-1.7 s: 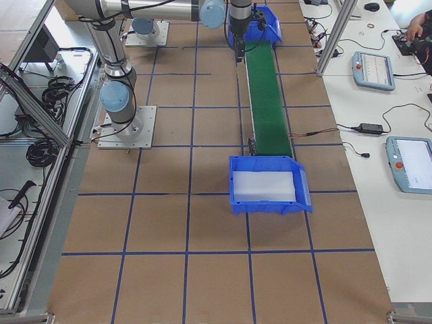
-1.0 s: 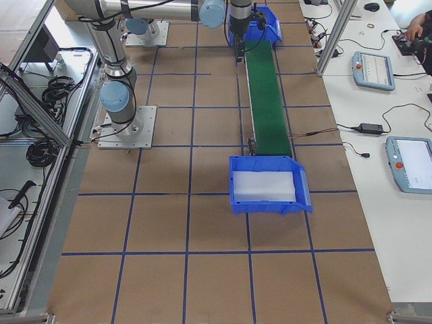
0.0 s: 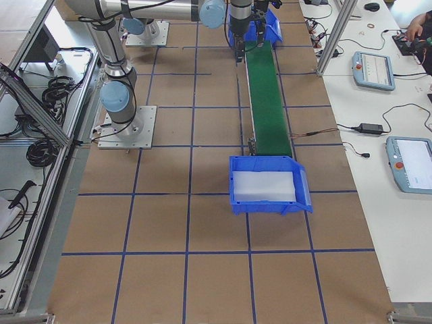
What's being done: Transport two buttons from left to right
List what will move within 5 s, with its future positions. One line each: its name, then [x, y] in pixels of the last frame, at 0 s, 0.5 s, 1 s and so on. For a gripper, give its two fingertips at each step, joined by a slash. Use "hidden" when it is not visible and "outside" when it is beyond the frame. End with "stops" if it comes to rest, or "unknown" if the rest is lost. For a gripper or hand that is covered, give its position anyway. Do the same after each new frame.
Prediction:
red push button: [260, 43] [259, 44] [258, 46] [258, 46] [259, 47] [259, 48] [260, 50] [260, 52] [260, 53] stops

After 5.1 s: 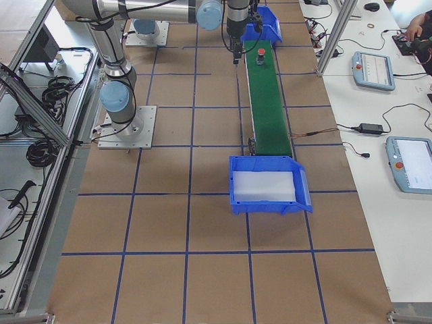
red push button: [261, 57] [261, 58] [261, 60] [262, 62] [262, 63] [262, 65] [262, 66] [263, 68] [263, 70] [263, 72] [263, 74]
left gripper: [236, 64]/[238, 60] [236, 64]/[238, 60] [236, 64]/[238, 60] [236, 64]/[238, 60] [236, 63]/[238, 59] [236, 63]/[238, 59] [236, 63]/[238, 59] [241, 64]/[242, 59] [248, 64]/[249, 59] [255, 64]/[257, 59] [260, 68]/[261, 64]

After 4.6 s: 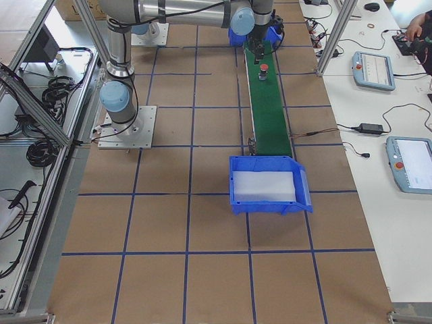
red push button: [263, 72] [263, 74] [263, 76] [265, 79] [268, 83] [272, 88] [272, 121] [272, 162] [269, 184] [265, 186] [262, 187]
left gripper: [257, 64]/[259, 59] [260, 70]/[262, 65] [263, 76]/[264, 71] [265, 81]/[267, 76] [269, 85]/[270, 80] [273, 89]/[274, 84] [274, 123]/[275, 117] [275, 164]/[275, 158] [274, 187]/[273, 180] [270, 191]/[269, 184] [269, 193]/[268, 185]

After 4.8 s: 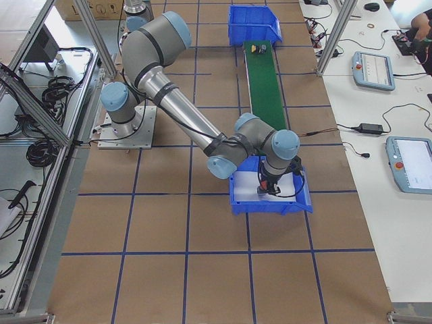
yellow push button: [259, 49] [259, 50] [259, 51] hidden hidden hidden hidden hidden hidden [261, 64] [262, 66]
left gripper: [267, 193]/[267, 186] [270, 194]/[269, 185] [273, 183]/[272, 174] [274, 140]/[276, 133] [270, 115]/[273, 109] [260, 107]/[264, 102] [250, 99]/[254, 94] [246, 96]/[251, 91] [246, 96]/[251, 90] [246, 95]/[251, 89] [247, 80]/[250, 75]

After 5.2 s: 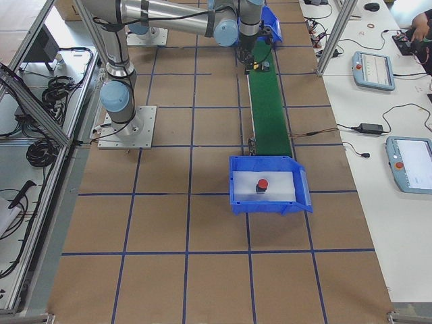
yellow push button: [262, 66] [262, 68] [262, 70] [262, 71] [263, 72] [263, 73] [263, 90] [264, 123] [265, 155] [268, 173] [273, 180]
left gripper: [247, 74]/[250, 69] [257, 72]/[259, 66] [265, 71]/[266, 64] [265, 74]/[266, 68] [265, 75]/[266, 70] [265, 76]/[266, 71] [266, 93]/[267, 88] [267, 126]/[268, 120] [269, 159]/[269, 153] [273, 177]/[273, 170] [278, 184]/[278, 177]

